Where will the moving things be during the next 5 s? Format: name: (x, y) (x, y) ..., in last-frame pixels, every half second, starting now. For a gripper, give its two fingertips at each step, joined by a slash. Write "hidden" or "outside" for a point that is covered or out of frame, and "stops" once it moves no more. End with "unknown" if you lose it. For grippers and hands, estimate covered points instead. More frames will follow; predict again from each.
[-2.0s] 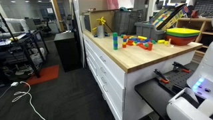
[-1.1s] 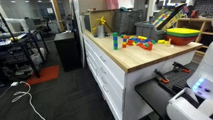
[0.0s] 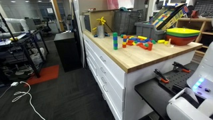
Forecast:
gripper: (156, 4)/(146, 4) (156, 4)/(146, 4) (156, 4)/(146, 4) (156, 4)/(146, 4) (151, 7)/(141, 6) (145, 14)/(136, 14) (144, 20)/(135, 20) (149, 27)/(140, 27) (151, 31)/(142, 31) (151, 34)/(142, 34) (150, 35)/(141, 35)

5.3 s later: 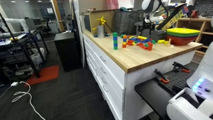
gripper: (149, 35)/(141, 36) (150, 37)/(142, 38) (150, 34)/(142, 36) (150, 35)/(142, 38) (150, 36)/(142, 39) (151, 38)/(143, 41) (150, 38)/(142, 40) (149, 37)/(141, 40) (150, 38)/(142, 40) (150, 39)/(142, 41) (148, 39)/(140, 41)

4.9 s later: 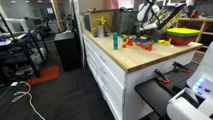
gripper: (149, 39)/(141, 41) (147, 40)/(139, 41) (149, 39)/(141, 41) (149, 39)/(141, 40) (149, 37)/(140, 39) (149, 38)/(141, 40) (149, 38)/(141, 40) (149, 39)/(141, 41) (149, 42)/(140, 43) (145, 42)/(136, 42) (146, 32)/(137, 31)

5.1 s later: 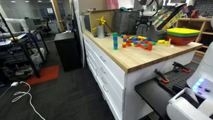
red cube block: (146, 42) (146, 42) (146, 42) (146, 42) (146, 42) (146, 42) (146, 42) (147, 42) (147, 42) (145, 38) (141, 31)
gripper: (146, 31)/(137, 30) (149, 32)/(140, 32) (150, 34)/(143, 35) (149, 35)/(143, 37) (150, 38)/(143, 40) (150, 39)/(143, 41) (151, 40)/(144, 42) (150, 41)/(145, 43) (149, 42)/(147, 43) (146, 38)/(143, 38) (142, 31)/(139, 31)

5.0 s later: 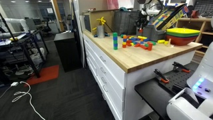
red cube block: (141, 31) (135, 28) (133, 25) (131, 24) (128, 24) (126, 26) (126, 28) (126, 29) (126, 30) (126, 30) (126, 32)
gripper: (142, 31)/(139, 31) (137, 28)/(134, 28) (134, 26)/(131, 26) (133, 24)/(130, 24) (129, 25)/(126, 25) (127, 26)/(124, 27) (127, 29)/(124, 29) (127, 30)/(124, 30) (128, 30)/(124, 31) stops

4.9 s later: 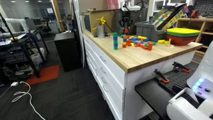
red cube block: (126, 31) (126, 33) (125, 34) (125, 34) (125, 34) (125, 34) (122, 45) (120, 49) stops
gripper: (127, 31)/(124, 32) (127, 34)/(124, 34) (127, 35)/(123, 35) (127, 34)/(123, 35) (127, 34)/(123, 35) (127, 34)/(123, 34) (129, 33)/(120, 33) (130, 33)/(121, 33) (137, 35)/(127, 36) (140, 38)/(132, 40) (139, 41)/(132, 42)

